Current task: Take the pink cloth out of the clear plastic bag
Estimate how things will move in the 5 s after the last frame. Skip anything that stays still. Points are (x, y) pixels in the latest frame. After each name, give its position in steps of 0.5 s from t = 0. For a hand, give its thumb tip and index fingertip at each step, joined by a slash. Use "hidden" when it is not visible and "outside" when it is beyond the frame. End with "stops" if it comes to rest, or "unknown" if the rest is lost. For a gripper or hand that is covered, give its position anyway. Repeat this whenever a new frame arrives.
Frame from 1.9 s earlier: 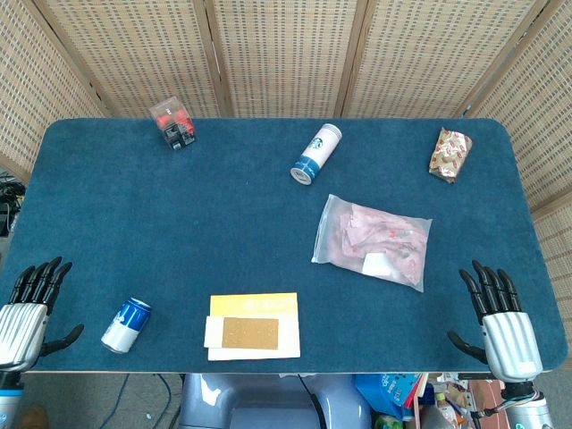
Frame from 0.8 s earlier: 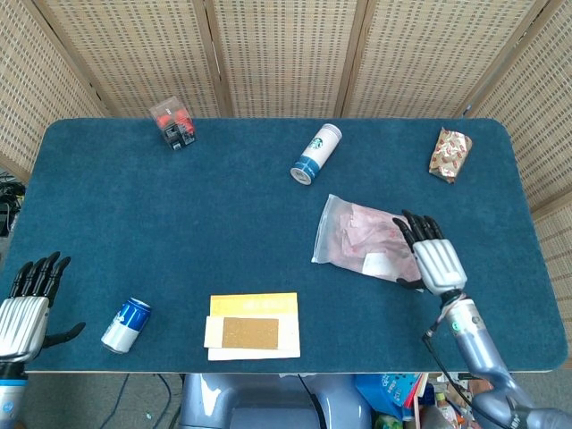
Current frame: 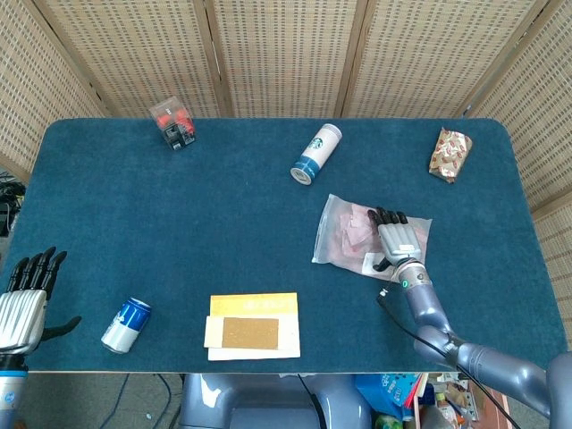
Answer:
pink floral cloth: (377, 242) (378, 241) (365, 248) (297, 252) (267, 252) (266, 243) stops
clear plastic bag: (373, 242) (373, 240) (357, 248) (291, 252) (262, 253) (261, 244) (260, 242) (259, 243) (258, 244) (262, 245) (264, 245)
left robot hand: (80, 317)/(65, 252) (81, 317)/(67, 252) (85, 315)/(71, 249) (82, 286)/(66, 220) (136, 253)/(135, 211) (185, 245)/(189, 212) (203, 251)/(213, 218) (209, 253)/(223, 218) (216, 253)/(234, 217) (223, 254)/(242, 219) (226, 253)/(245, 220)
right robot hand: (374, 267)/(369, 211) (374, 262)/(370, 213) (355, 259)/(348, 223) (299, 263)/(280, 226) (271, 266)/(248, 230) (268, 257)/(250, 219) (266, 255)/(250, 217) (263, 256)/(247, 218) (261, 258)/(245, 219) (263, 255)/(246, 218) (265, 255)/(248, 217)

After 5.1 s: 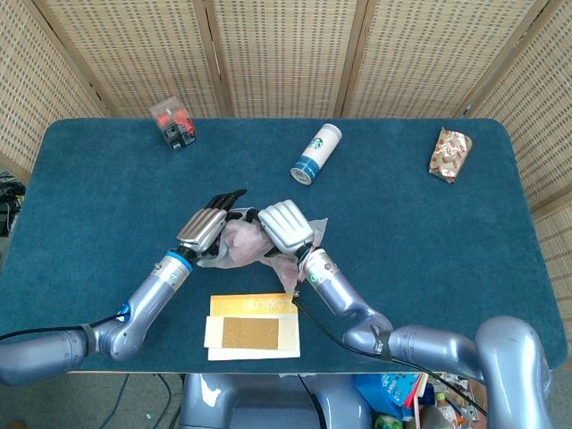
pink floral cloth: (267, 244) (271, 244) (273, 238) (275, 234) (277, 235) (275, 237) (273, 238) (272, 237) (272, 237) (275, 235) (248, 216)
clear plastic bag: (265, 245) (269, 244) (270, 240) (272, 236) (275, 236) (274, 238) (272, 239) (272, 239) (272, 239) (277, 236) (303, 222)
left robot hand: (226, 253)/(246, 221) (230, 249)/(248, 219) (240, 241)/(253, 215) (244, 234)/(256, 206) (249, 234)/(262, 204) (247, 236)/(260, 207) (245, 238)/(257, 208) (245, 238)/(257, 209) (244, 239)/(256, 209) (241, 235)/(251, 204) (206, 211)/(215, 177)
right robot hand: (265, 255)/(248, 217) (272, 255)/(256, 214) (337, 246)/(317, 186) (385, 259)/(361, 217) (368, 273)/(349, 279) (322, 281)/(307, 299) (295, 278)/(284, 295) (287, 271)/(277, 286) (285, 268)/(276, 280) (292, 263)/(285, 272) (329, 246)/(322, 253)

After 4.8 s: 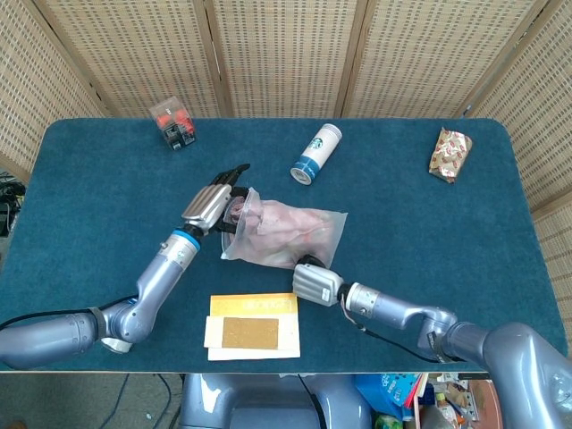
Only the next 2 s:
pink floral cloth: (278, 231) (202, 195) (156, 191) (158, 200) (161, 207)
clear plastic bag: (283, 232) (333, 206) (368, 200) stops
left robot hand: (239, 229)/(249, 197) (158, 184)/(163, 148) (89, 172)/(91, 139) (80, 194)/(68, 140) (73, 212)/(49, 140)
right robot hand: (303, 259)/(297, 267) (369, 225)/(361, 232) (391, 220)/(382, 227) (389, 237)/(371, 227) (388, 251)/(363, 227)

